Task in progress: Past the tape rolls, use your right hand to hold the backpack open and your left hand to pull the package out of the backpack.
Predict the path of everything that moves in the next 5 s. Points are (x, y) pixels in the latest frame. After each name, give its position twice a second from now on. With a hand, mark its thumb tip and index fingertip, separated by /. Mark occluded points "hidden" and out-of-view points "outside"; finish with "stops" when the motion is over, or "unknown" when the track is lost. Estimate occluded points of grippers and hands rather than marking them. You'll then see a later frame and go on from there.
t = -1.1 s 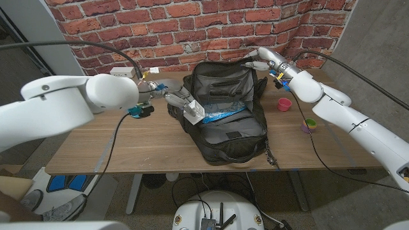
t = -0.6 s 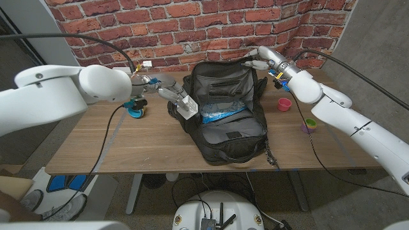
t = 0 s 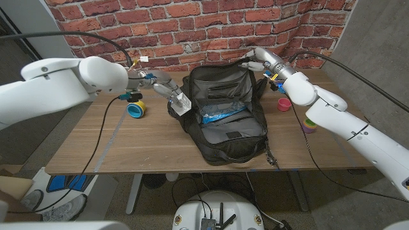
small clear plastic box: (181, 104) (176, 104) (171, 104) (168, 105) (165, 104) (162, 106) (160, 112) (158, 115) (156, 116) stops
left robot hand: (181, 106)/(182, 97) (176, 106)/(178, 97) (171, 106)/(173, 97) (168, 106)/(170, 97) (165, 106)/(167, 97) (161, 108)/(165, 99) (160, 114)/(163, 105) (159, 117)/(162, 108) (157, 118)/(160, 108) stops
right robot hand: (238, 66)/(241, 59) (240, 67)/(242, 60) (241, 67)/(243, 61) (244, 71)/(245, 64) (247, 76)/(248, 69) (252, 80)/(253, 75) (256, 85)/(257, 80) (259, 90)/(258, 85) (260, 95)/(259, 89) (263, 99)/(262, 91) (265, 102)/(264, 92)

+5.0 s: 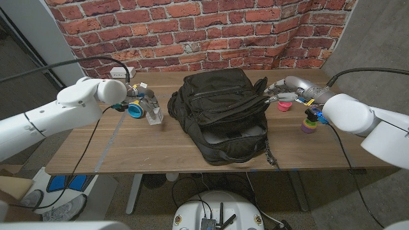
left robot hand: (154, 118)/(158, 109) (153, 120)/(157, 111) (153, 122)/(158, 113) (155, 122)/(160, 113) (156, 123)/(161, 111) (158, 120)/(161, 108) (161, 117)/(162, 104) (165, 112)/(164, 100) (168, 106)/(166, 95) (170, 99)/(167, 89) (171, 92)/(167, 83)
right robot hand: (265, 102)/(264, 92) (268, 101)/(269, 91) (271, 99)/(273, 88) (272, 97)/(274, 84) (270, 96)/(273, 83) (269, 94)/(271, 81) (267, 92)/(270, 80) (268, 89)/(271, 78) (269, 86)/(272, 75) (268, 83)/(272, 74) (267, 80)/(271, 73)

